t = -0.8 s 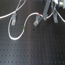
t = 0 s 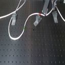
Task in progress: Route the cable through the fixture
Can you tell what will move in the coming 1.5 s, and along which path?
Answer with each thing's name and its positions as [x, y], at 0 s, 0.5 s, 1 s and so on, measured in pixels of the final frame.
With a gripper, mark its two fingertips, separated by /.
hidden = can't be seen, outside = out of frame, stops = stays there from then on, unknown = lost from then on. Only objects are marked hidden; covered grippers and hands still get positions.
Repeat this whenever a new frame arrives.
robot gripper: [53, 10]/[54, 10] [52, 9]/[53, 10] [51, 9]/[52, 10] [51, 9]/[52, 10]

